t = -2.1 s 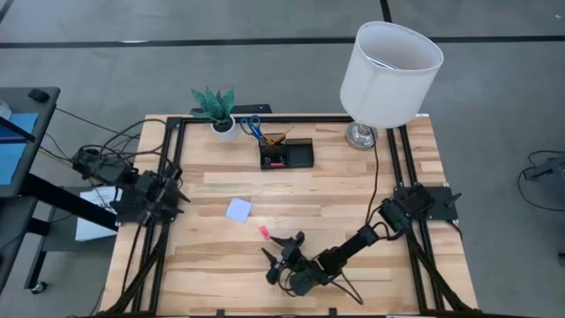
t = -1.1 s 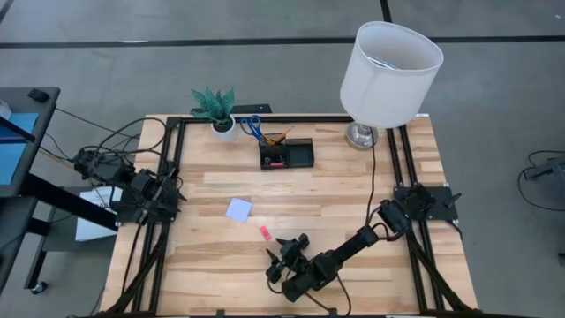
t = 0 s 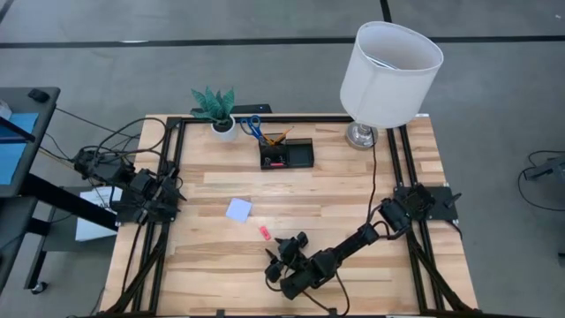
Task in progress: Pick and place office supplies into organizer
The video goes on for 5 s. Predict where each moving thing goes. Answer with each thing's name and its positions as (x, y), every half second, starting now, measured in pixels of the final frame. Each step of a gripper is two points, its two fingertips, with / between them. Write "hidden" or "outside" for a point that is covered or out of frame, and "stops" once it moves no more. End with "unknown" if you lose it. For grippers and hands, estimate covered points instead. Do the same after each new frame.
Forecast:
robot's right gripper: (268, 250)/(277, 240) (267, 252)/(276, 242) (269, 250)/(276, 241) (269, 250)/(277, 242) (268, 246)/(275, 238) (267, 241)/(274, 233) (266, 240)/(273, 232) (262, 239)/(269, 231) (262, 237)/(268, 229) (261, 235)/(268, 227) (261, 232)/(268, 225)

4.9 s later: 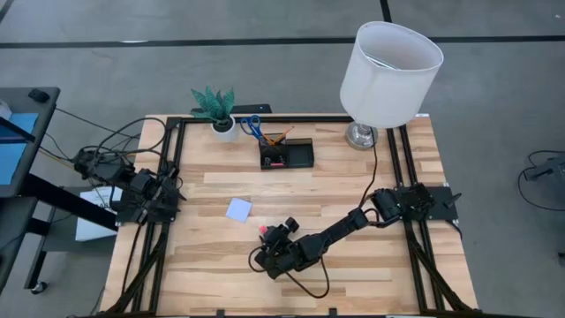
pink eraser: (265, 233) (265, 233) (265, 233) (265, 233) (265, 233) (265, 233) (264, 232) (263, 230) (262, 226) (261, 218) (262, 205)
robot's right gripper: (261, 233)/(268, 225) (261, 232)/(268, 224) (263, 231)/(266, 226) (263, 230)/(266, 227) (263, 230)/(266, 227) (262, 230)/(265, 227) (261, 230)/(264, 227) (261, 230)/(264, 226) (260, 227)/(263, 223) (258, 218)/(261, 214) (261, 203)/(264, 200)

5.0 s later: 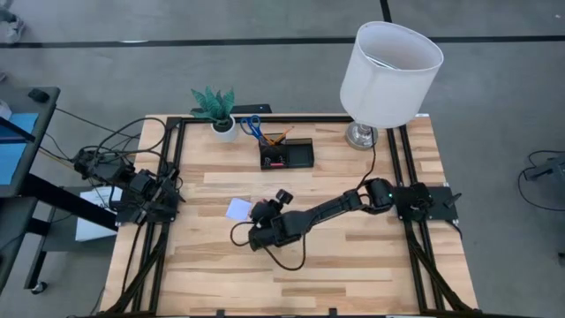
pink eraser: (262, 205) (267, 184) hidden hidden hidden hidden hidden hidden (275, 158) stops
robot's left gripper: (186, 203)/(180, 212) (186, 203)/(180, 212) (186, 203)/(180, 212) (186, 203)/(180, 212) (186, 203)/(180, 212) (186, 203)/(180, 212) (186, 203)/(180, 212) (186, 203)/(180, 212) (186, 203)/(180, 212) (192, 194)/(188, 203) (211, 189)/(211, 197)
robot's right gripper: (261, 203)/(264, 200) (264, 183)/(266, 179) (268, 165)/(270, 161) (270, 159)/(272, 155) (270, 156)/(271, 153) (270, 156)/(272, 151) (270, 156)/(272, 149) (269, 159)/(270, 152) (252, 174)/(254, 167) (269, 226)/(272, 219) (286, 239)/(289, 232)

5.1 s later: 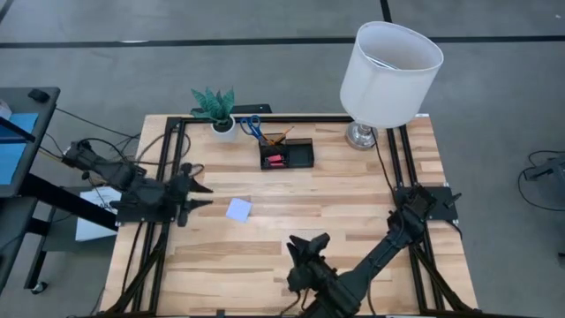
lavender sticky note pad: (238, 209) (238, 209) (238, 209) (238, 209) (238, 209) (238, 209) (240, 209) (241, 208) (243, 208) (246, 208) (252, 209)
robot's left gripper: (214, 193)/(214, 201) (219, 204)/(219, 212) (217, 203)/(221, 210) (231, 208)/(236, 216) (228, 209)/(234, 216) (224, 209)/(230, 216) (225, 210)/(231, 217) (230, 211)/(236, 218) (232, 212)/(239, 219) (234, 213)/(236, 215) (239, 212)/(239, 212)
robot's right gripper: (288, 242)/(290, 236) (316, 280)/(318, 272) (351, 312)/(351, 303) outside outside stops

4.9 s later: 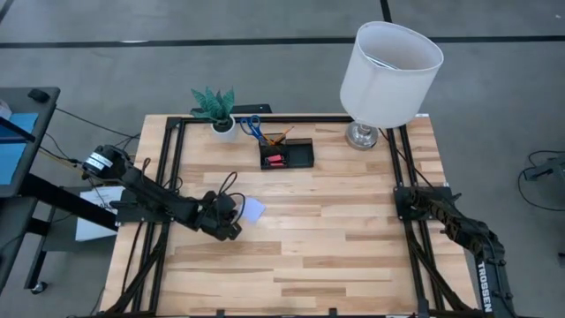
robot's left gripper: (238, 212)/(238, 212) (242, 210)/(242, 210) (243, 209)/(245, 211) (247, 207)/(255, 214) (250, 205)/(259, 215) (250, 202)/(259, 211) (250, 199)/(259, 208) (248, 195)/(259, 204) (254, 202)/(261, 218) (247, 206)/(246, 224) (253, 204)/(254, 222)

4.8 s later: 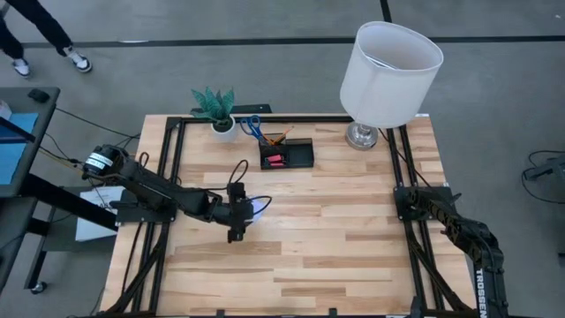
robot's left gripper: (253, 202)/(252, 220) (252, 203)/(254, 221) (252, 201)/(254, 220) (253, 201)/(255, 220) (259, 210)/(257, 229) (257, 201)/(260, 220) (256, 196)/(262, 215) (257, 198)/(260, 218) (250, 196)/(255, 218) (251, 196)/(255, 218) (258, 196)/(266, 217)

